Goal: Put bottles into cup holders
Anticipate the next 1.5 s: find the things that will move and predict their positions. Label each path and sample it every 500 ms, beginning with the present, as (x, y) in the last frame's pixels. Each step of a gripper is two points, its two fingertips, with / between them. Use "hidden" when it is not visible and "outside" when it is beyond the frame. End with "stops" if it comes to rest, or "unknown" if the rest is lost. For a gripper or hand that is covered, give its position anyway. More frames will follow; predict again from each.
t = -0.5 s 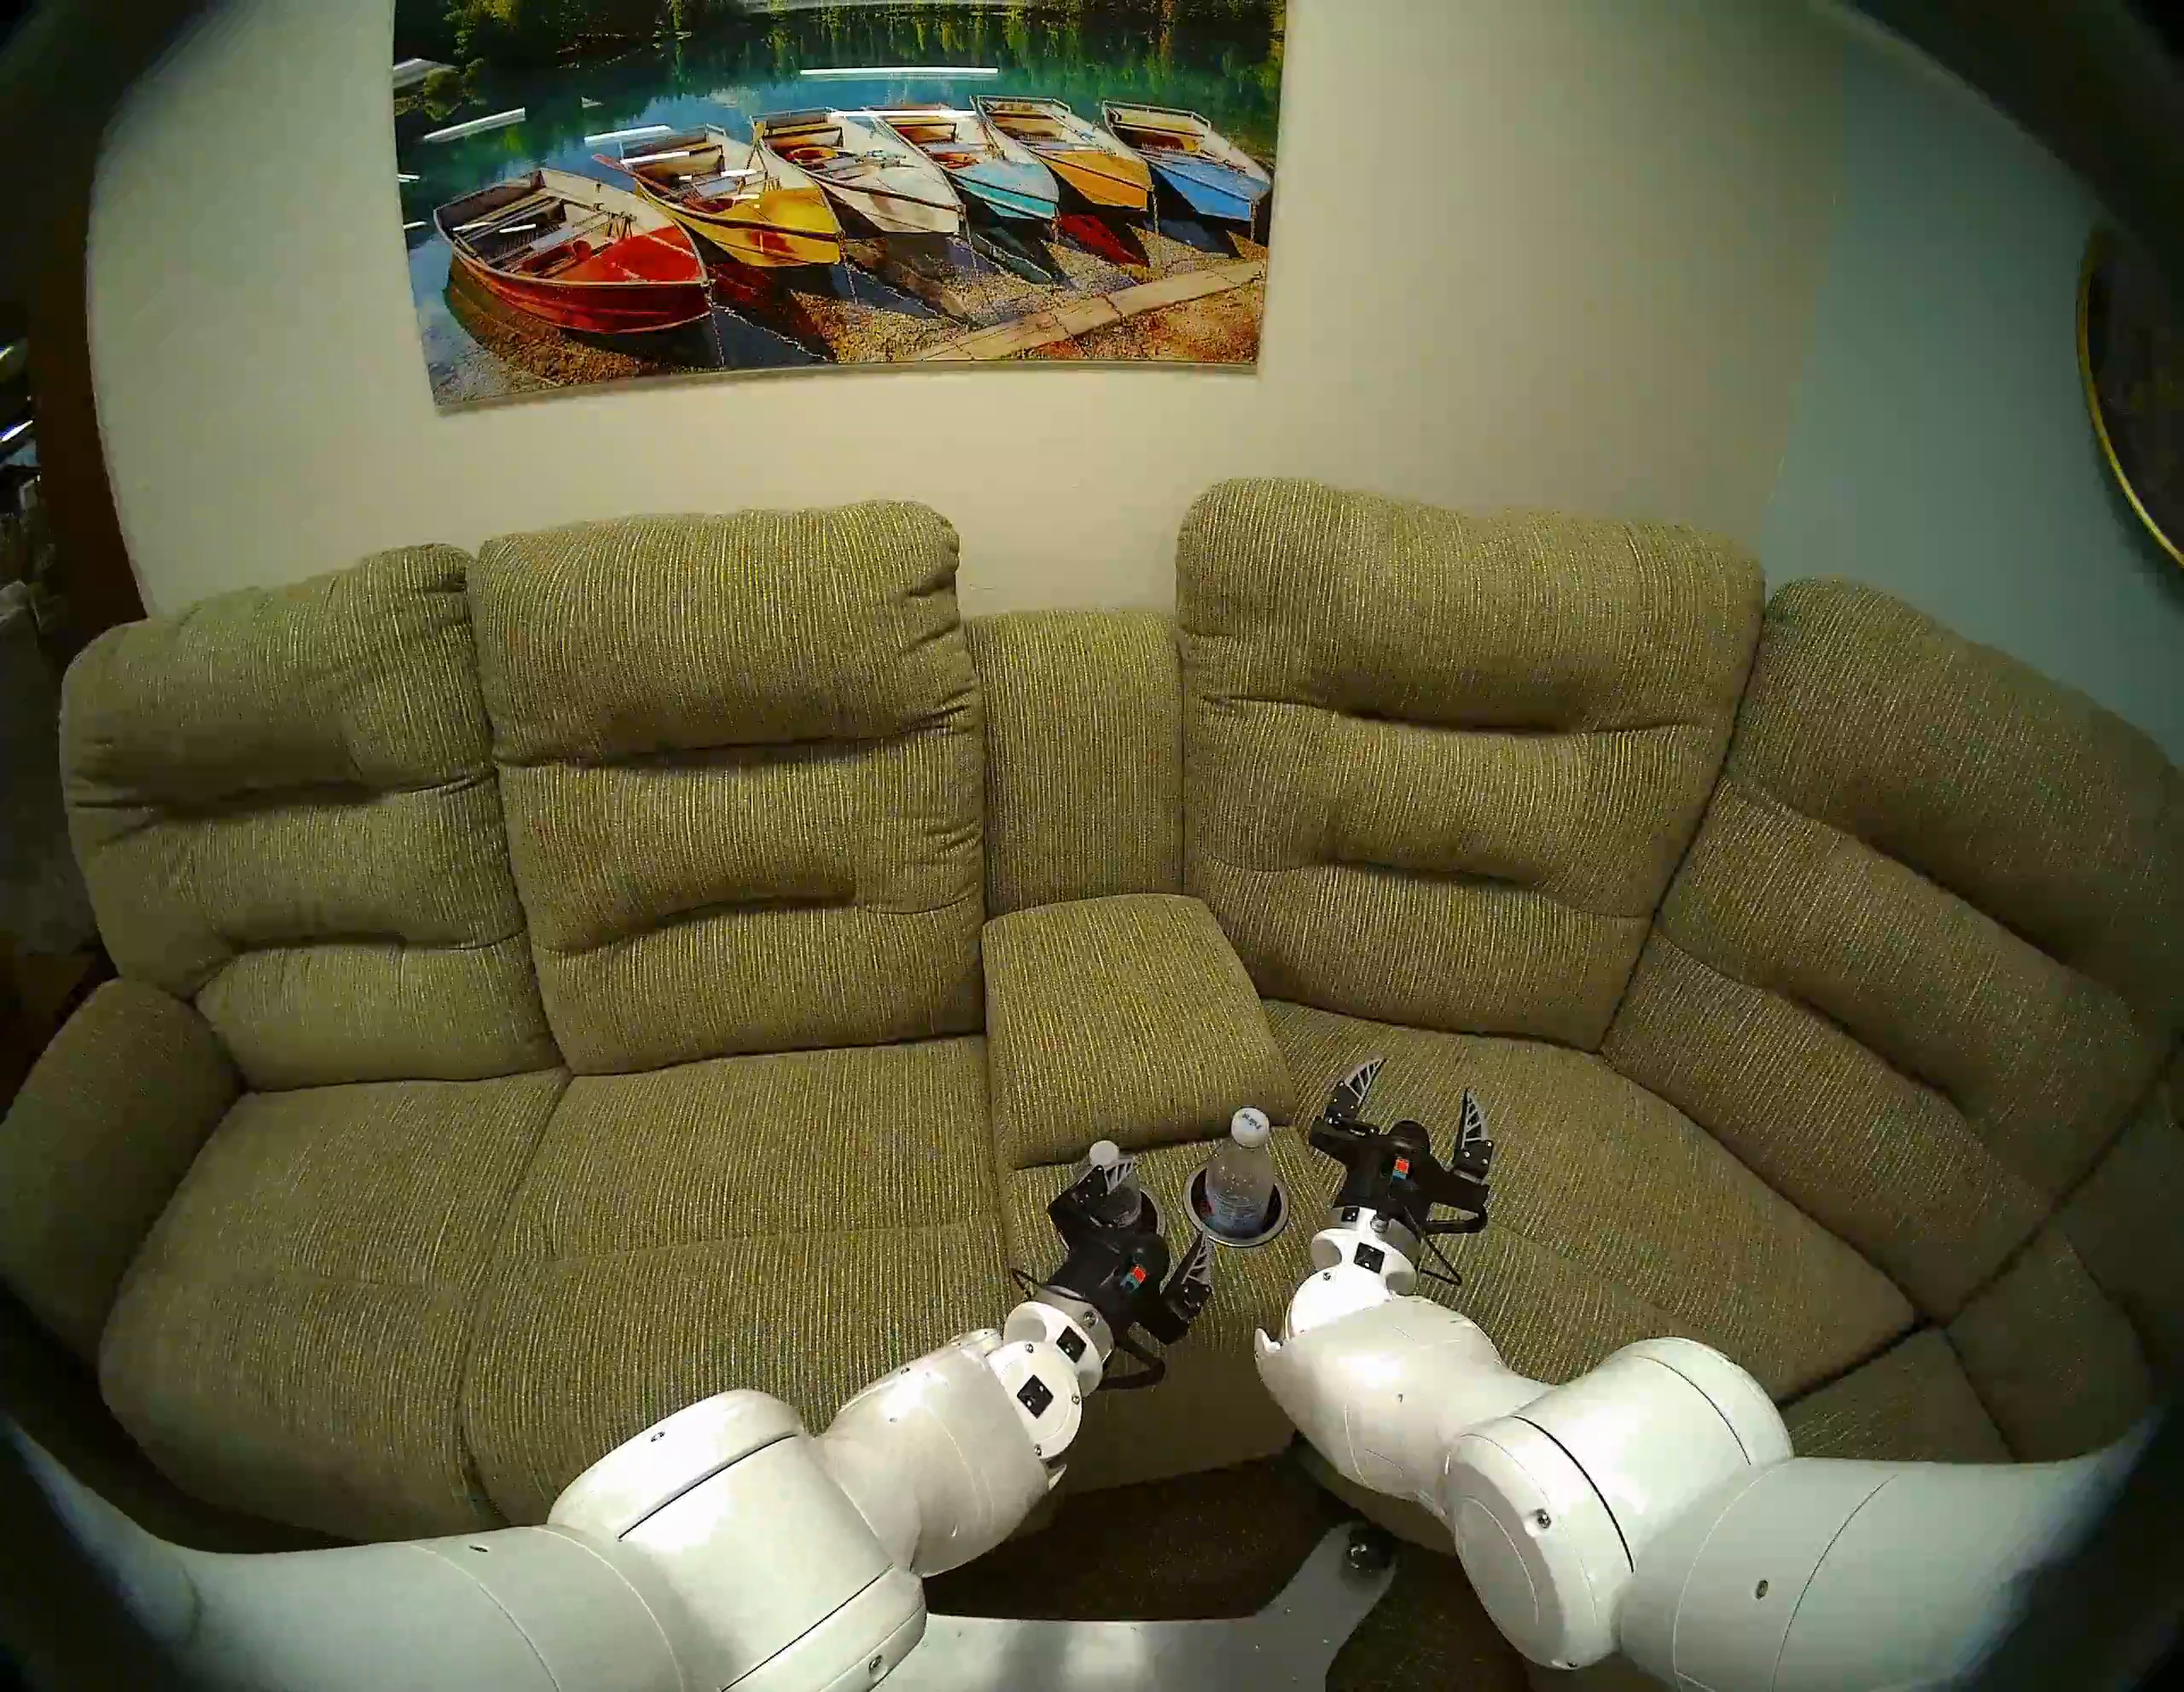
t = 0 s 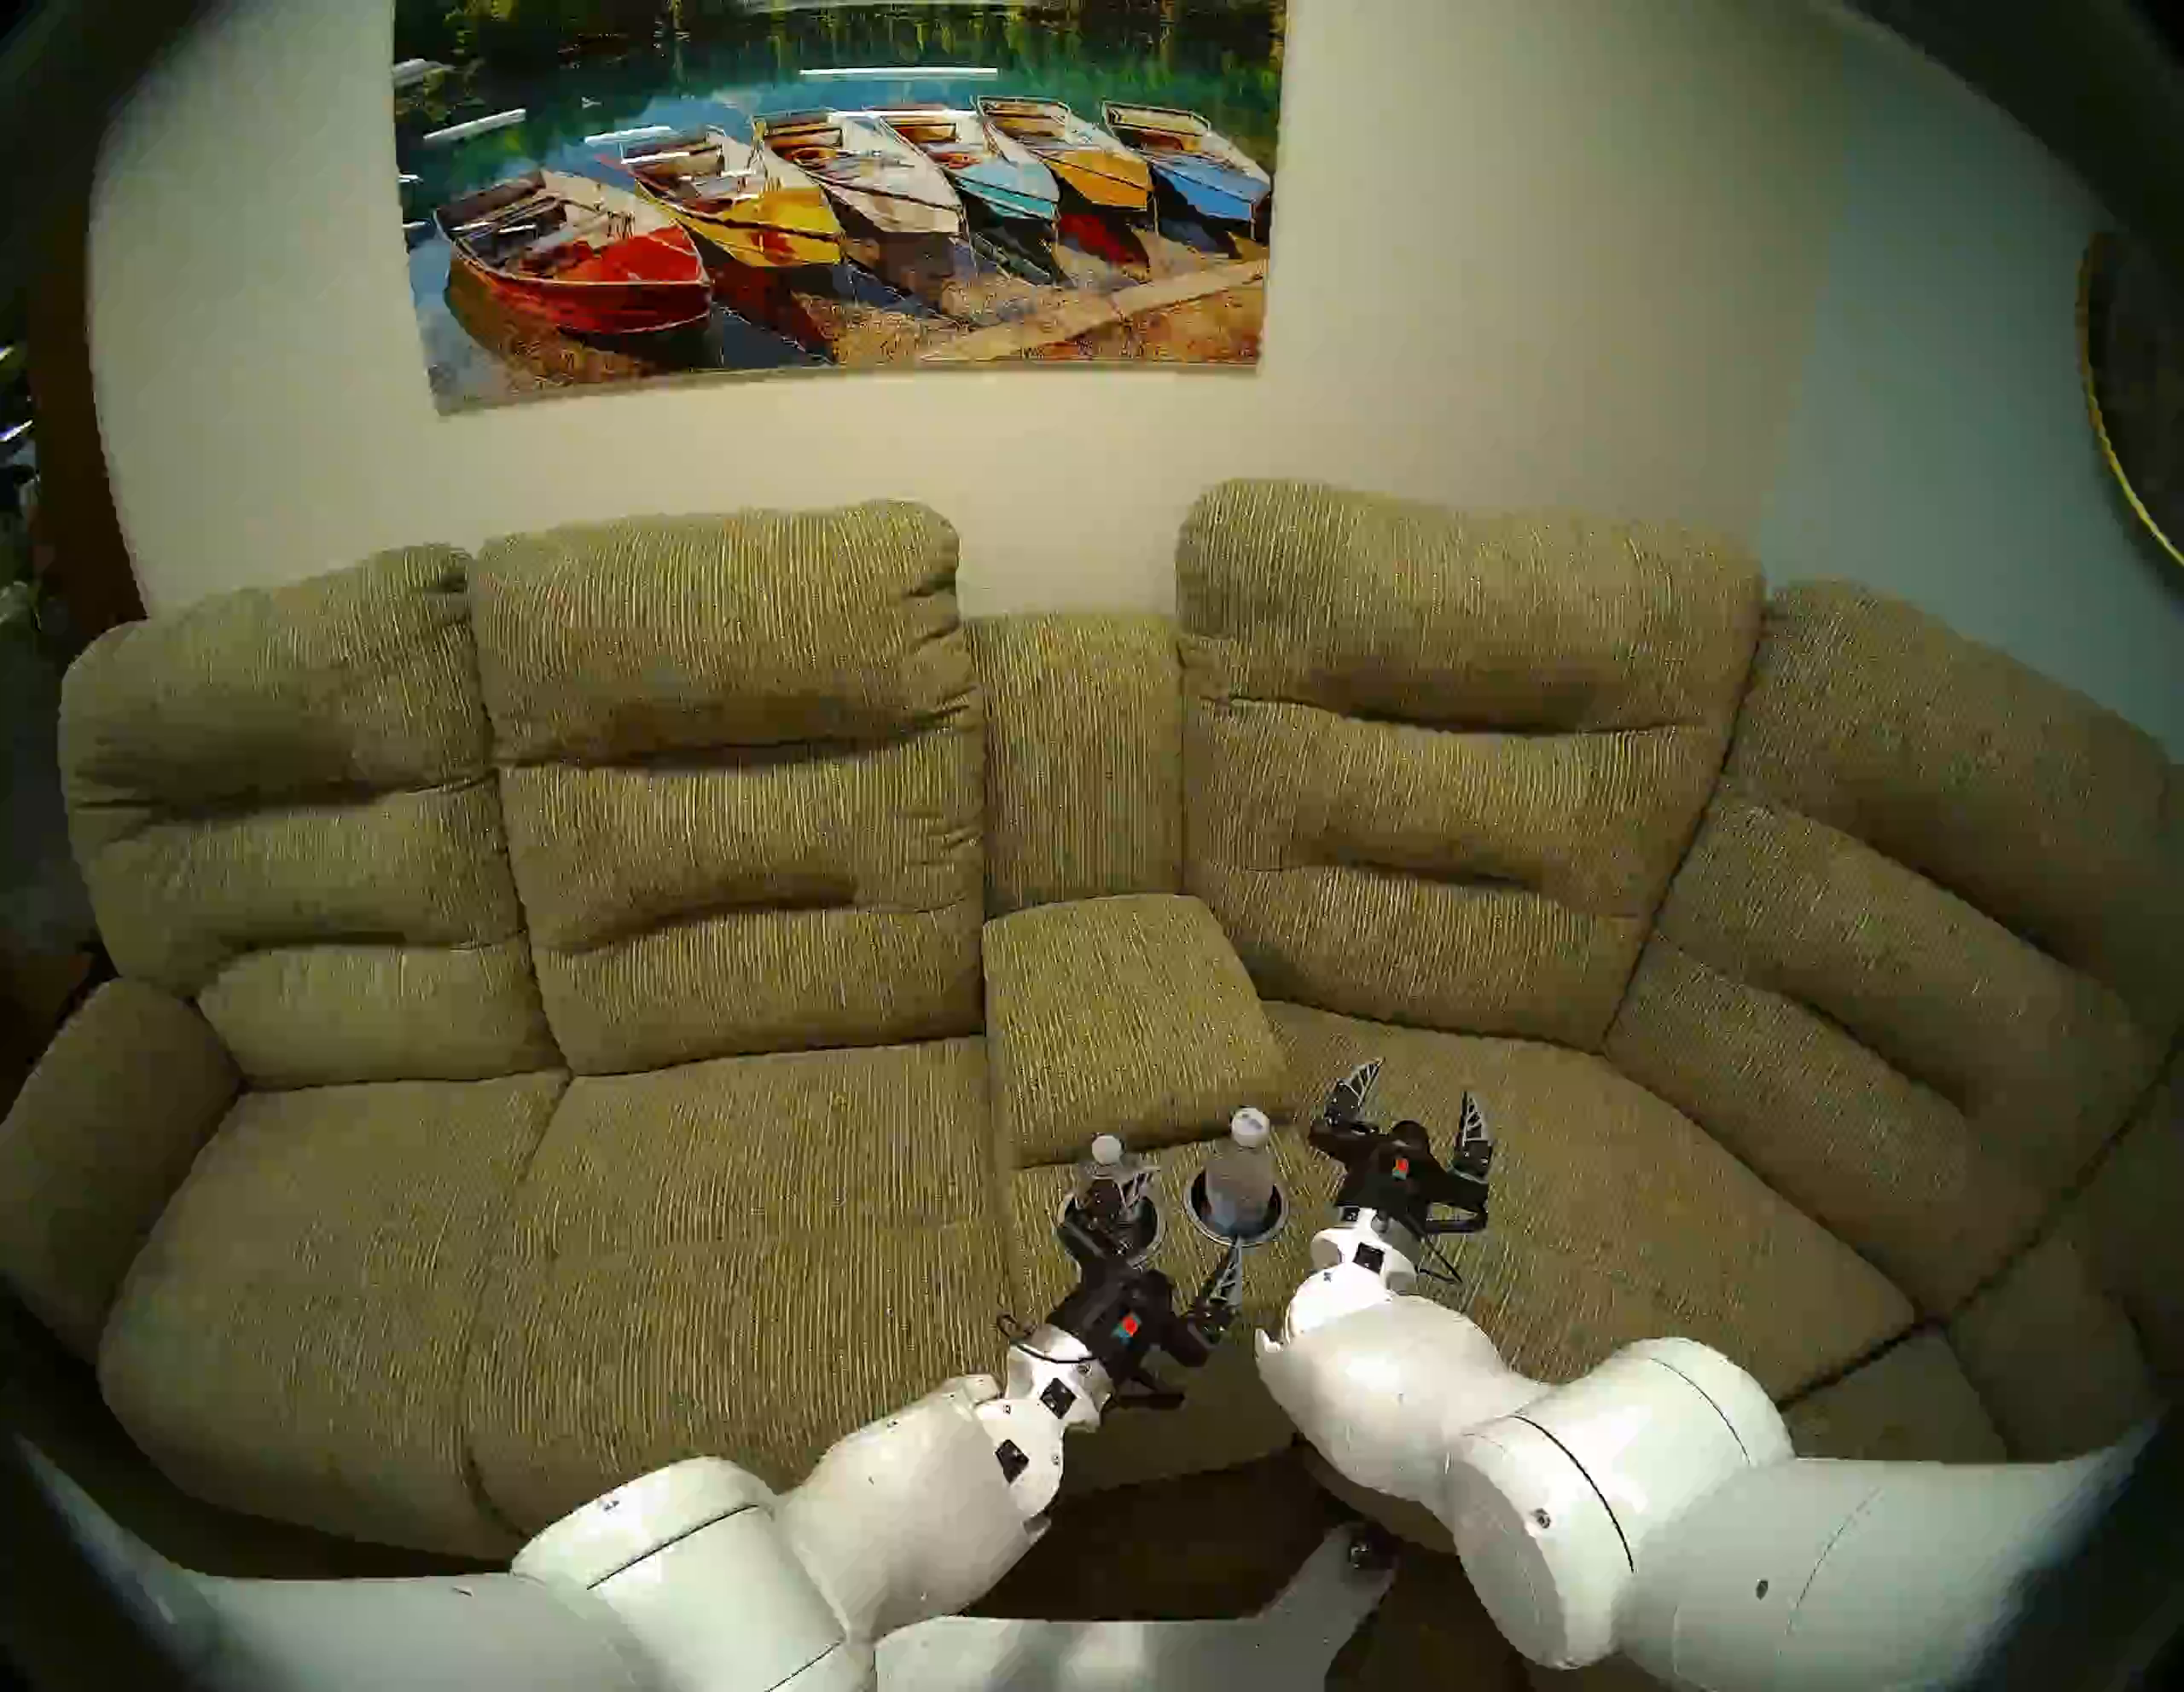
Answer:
robot's left gripper: (1172, 1174)/(1239, 1242) (1103, 1319)/(1168, 1392) (1057, 1371)/(1123, 1445) (1058, 1379)/(1125, 1457)
robot's right gripper: (1463, 1090)/(1381, 1058) (1471, 1086)/(1389, 1055) (1532, 1061)/(1446, 1038) (1558, 1068)/(1471, 1048)

